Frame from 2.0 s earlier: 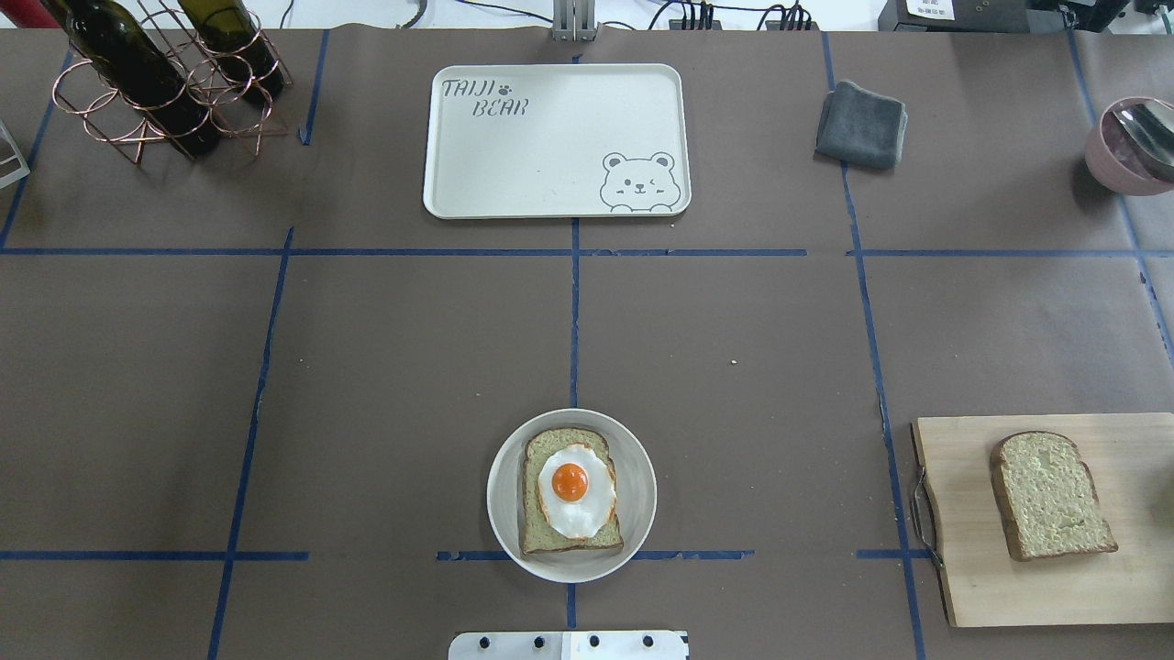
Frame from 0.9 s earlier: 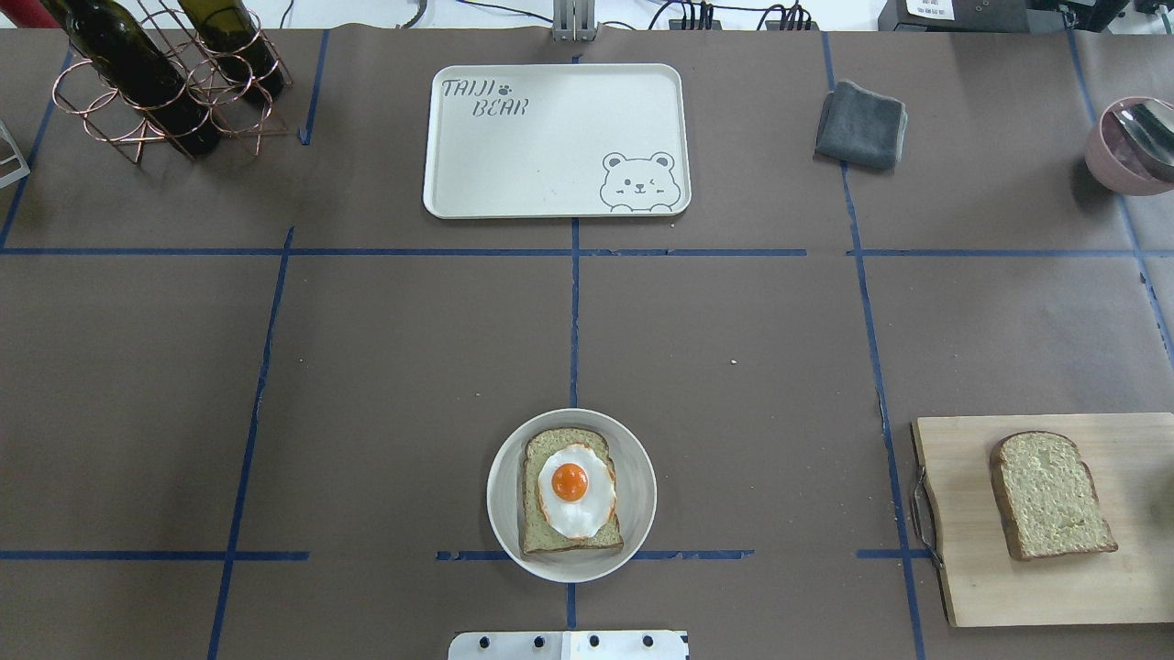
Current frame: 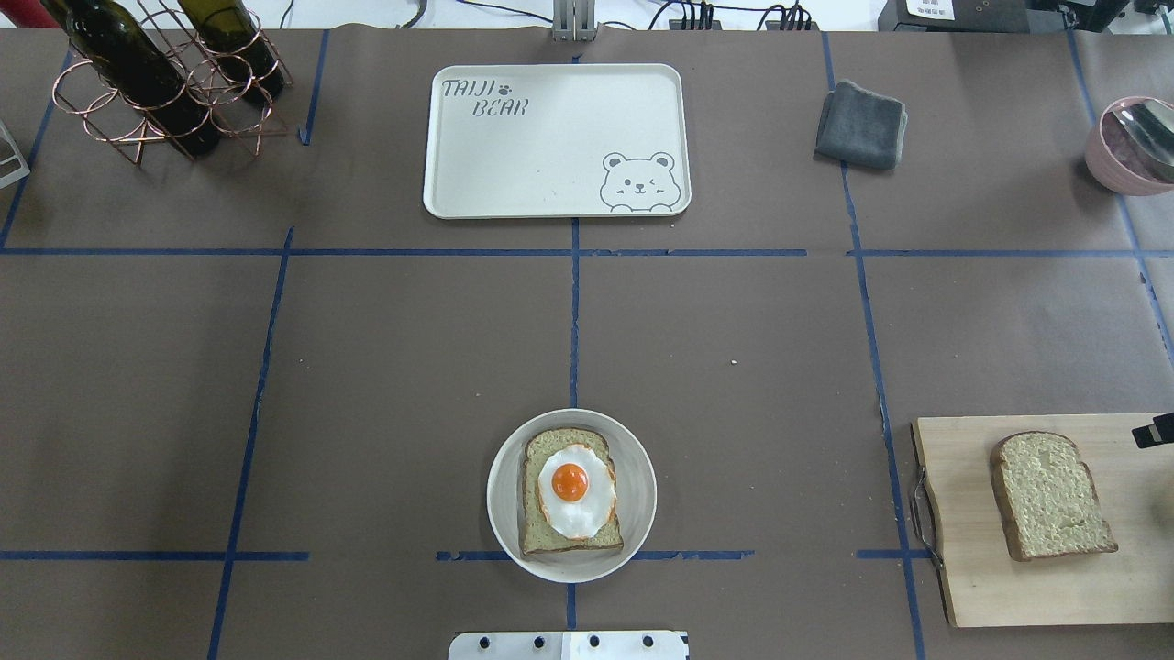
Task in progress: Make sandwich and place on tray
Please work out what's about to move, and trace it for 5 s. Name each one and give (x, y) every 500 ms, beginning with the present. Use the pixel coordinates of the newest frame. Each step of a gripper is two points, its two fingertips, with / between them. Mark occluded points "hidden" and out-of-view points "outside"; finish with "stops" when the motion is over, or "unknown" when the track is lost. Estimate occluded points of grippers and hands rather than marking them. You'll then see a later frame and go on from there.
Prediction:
plain bread slice: (1051, 497) (1051, 497) (1051, 497) (1051, 497) (1051, 497) (1048, 500) (998, 487) (926, 468) (715, 438) (547, 472) (556, 482)
robot's right gripper: (1141, 436)/outside (1100, 470)/(1156, 468) (1085, 480)/(1126, 480) (1082, 489)/(1113, 489) (1079, 495)/(1105, 495) (1080, 498)/(1085, 498) (1071, 504)/(1075, 504) (959, 461)/(961, 461) (732, 434)/(735, 434) (588, 470)/(591, 471) (595, 482)/(598, 483)

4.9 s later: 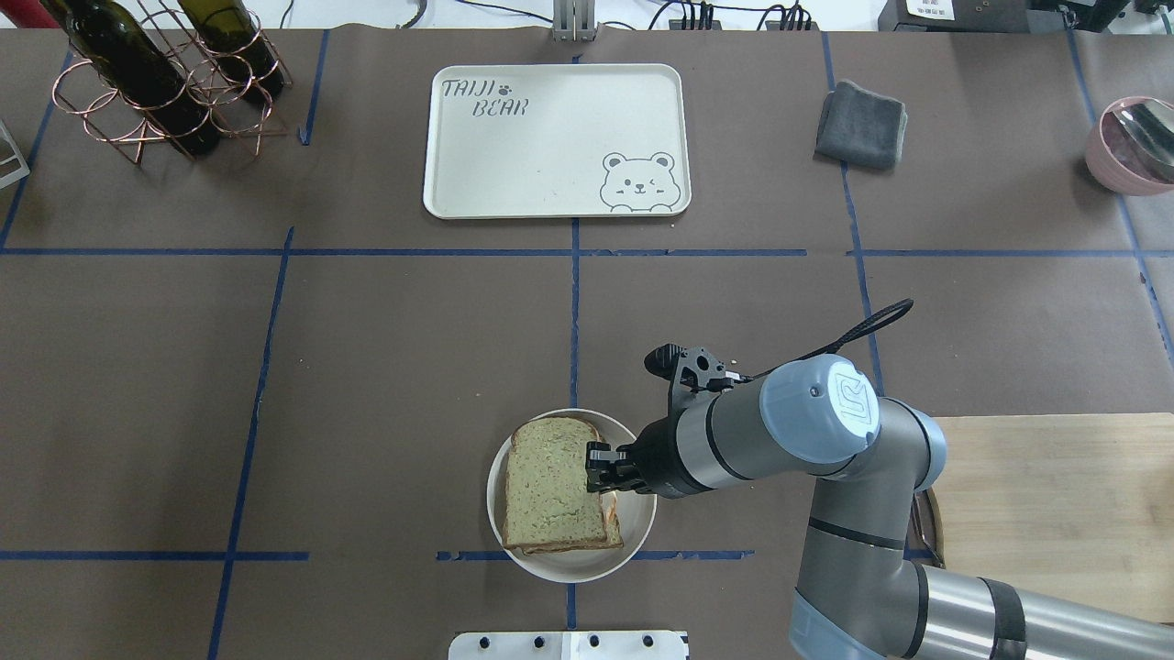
robot's left gripper: outside outside outside outside outside (172, 311)/(217, 304) (343, 412)/(398, 404) (424, 457)/(482, 446) (470, 483)/(505, 476) (473, 494)/(505, 488) (479, 510)/(508, 504)
robot's right gripper: (593, 482)/(596, 482) (606, 483)/(609, 484) (603, 497)/(611, 499) (590, 490)/(619, 497) (642, 404)/(703, 426) (738, 334)/(795, 364) (773, 303)/(829, 335) (782, 292)/(837, 324) stops

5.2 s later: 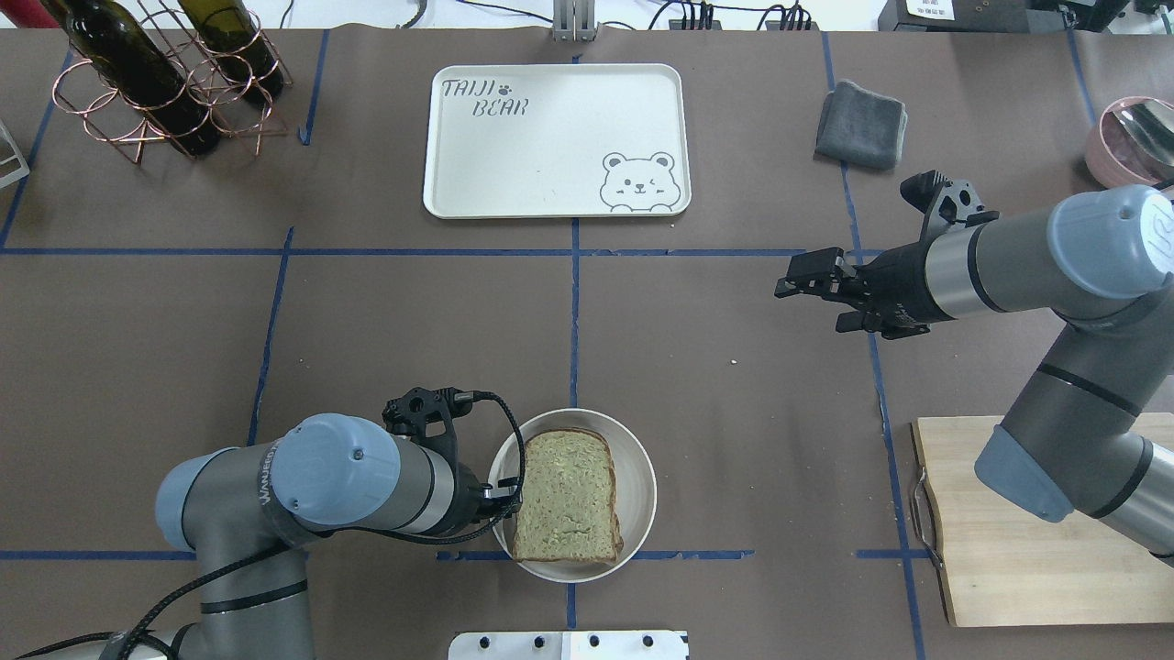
plain bread slice: (565, 497) (565, 497) (566, 497) (580, 486) (602, 442) (600, 344) (596, 223) (590, 156) (577, 116) (581, 127) (583, 144)
round white plate: (570, 495) (570, 495) (572, 496) (585, 485) (603, 443) (601, 346) (597, 226) (589, 160) (576, 119) (577, 131) (577, 147)
bread slice with fried egg: (570, 491) (570, 491) (572, 492) (585, 481) (606, 439) (603, 343) (599, 225) (592, 158) (579, 118) (583, 129) (585, 145)
robot's left gripper: (481, 512)/(510, 507) (487, 514)/(512, 510) (497, 513)/(509, 511) (511, 510)/(515, 509) (536, 480)/(539, 478) (535, 394)/(538, 391) (551, 277)/(553, 274) (545, 187)/(546, 184) (543, 171)/(544, 168) (549, 186)/(551, 183) (548, 201)/(550, 196)
robot's right gripper: (780, 291)/(835, 322) (780, 292)/(836, 323) (781, 292)/(836, 323) (781, 291)/(836, 323) (784, 292)/(840, 323) (802, 300)/(858, 332) stops

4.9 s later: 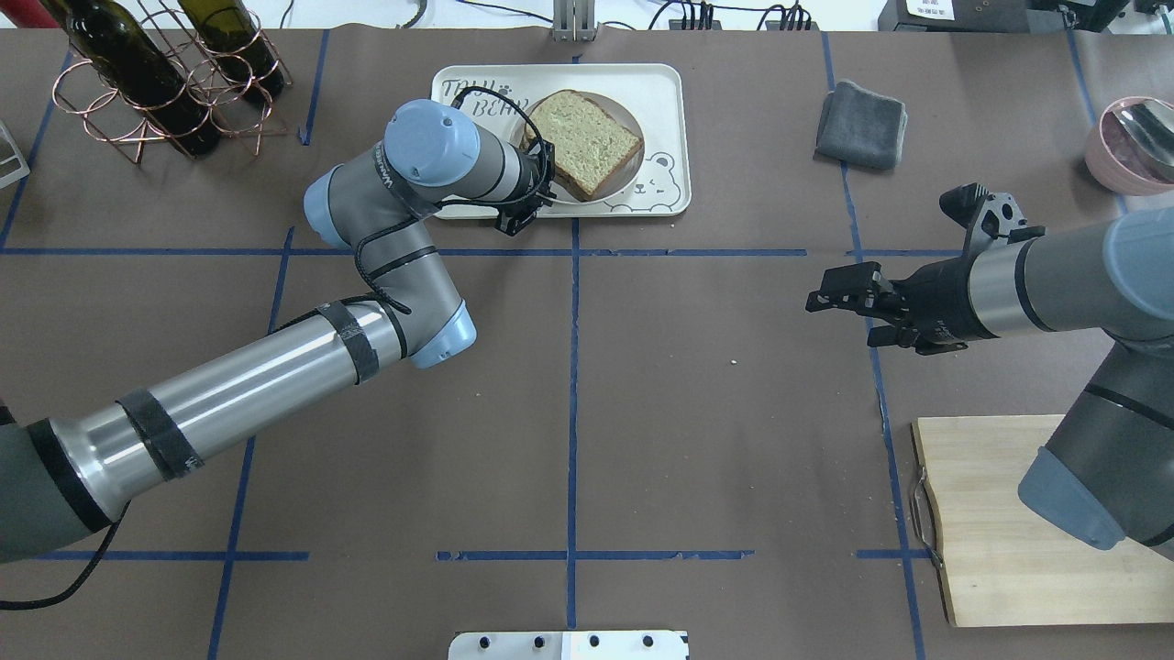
robot's left gripper: (549, 200)/(551, 196) (525, 208)/(539, 181) (455, 221)/(472, 195) (333, 267)/(357, 247) (109, 254)/(138, 250) outside outside outside outside outside outside
robot's right gripper: (811, 304)/(867, 336) (810, 303)/(866, 335) (815, 302)/(871, 334) (896, 273)/(953, 304) (1064, 237)/(1130, 255) outside outside outside outside outside outside

